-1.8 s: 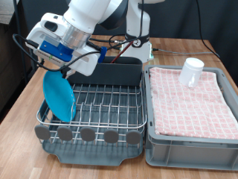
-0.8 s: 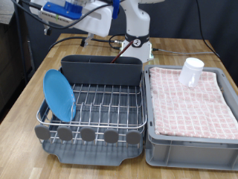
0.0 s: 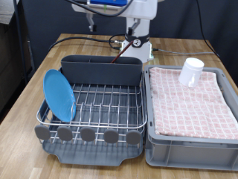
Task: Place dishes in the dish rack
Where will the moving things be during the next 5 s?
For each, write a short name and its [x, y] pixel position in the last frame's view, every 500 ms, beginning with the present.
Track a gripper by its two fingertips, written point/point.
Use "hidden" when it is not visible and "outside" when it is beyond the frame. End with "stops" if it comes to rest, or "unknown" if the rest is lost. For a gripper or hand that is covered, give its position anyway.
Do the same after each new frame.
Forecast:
gripper: [97, 31]/[128, 35] [131, 33]/[161, 36] [150, 30]/[178, 32] [158, 32]/[186, 34] [171, 34]/[198, 37] [181, 33]/[208, 36] [185, 34]/[211, 36] [185, 38]/[212, 39] [186, 47]/[212, 47] [185, 51]/[210, 51] [187, 59]/[212, 59]

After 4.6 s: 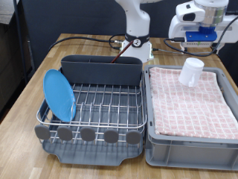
white mug: [191, 72] [191, 72] [191, 72] [191, 72] [191, 72] [191, 72] [191, 72] [189, 71] [188, 66] [184, 58] [177, 52]
gripper: [185, 53]/[210, 53] [188, 61]/[213, 61] [189, 69]/[214, 70] [187, 76]/[211, 77] [183, 80]/[206, 82] [182, 81]/[203, 83] [188, 82]/[194, 83] [189, 81]/[191, 82] [188, 76]/[190, 76] [187, 68]/[189, 68] [178, 62]/[180, 62]

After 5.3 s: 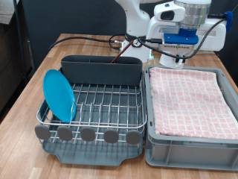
white mug: [173, 51] [166, 56] [159, 64] [153, 74] [148, 85] [147, 98] [144, 110] [141, 120] [137, 126] [133, 130] [133, 138]
gripper: [177, 62]/[179, 62] [169, 66]/[172, 66] [162, 74]/[165, 74] [157, 86]/[160, 86] [153, 97]/[156, 97] [151, 109]/[154, 109] [149, 121]/[152, 121] [146, 130]/[149, 130] [141, 137]/[144, 137] [137, 139]/[139, 139] [135, 143]/[138, 143]

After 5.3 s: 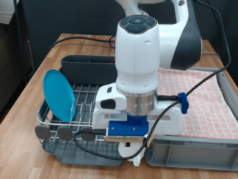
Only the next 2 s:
gripper: [131, 144]/[140, 144] [123, 138]/[152, 138] [123, 126]/[156, 126] [119, 113]/[154, 114] [119, 96]/[156, 98]

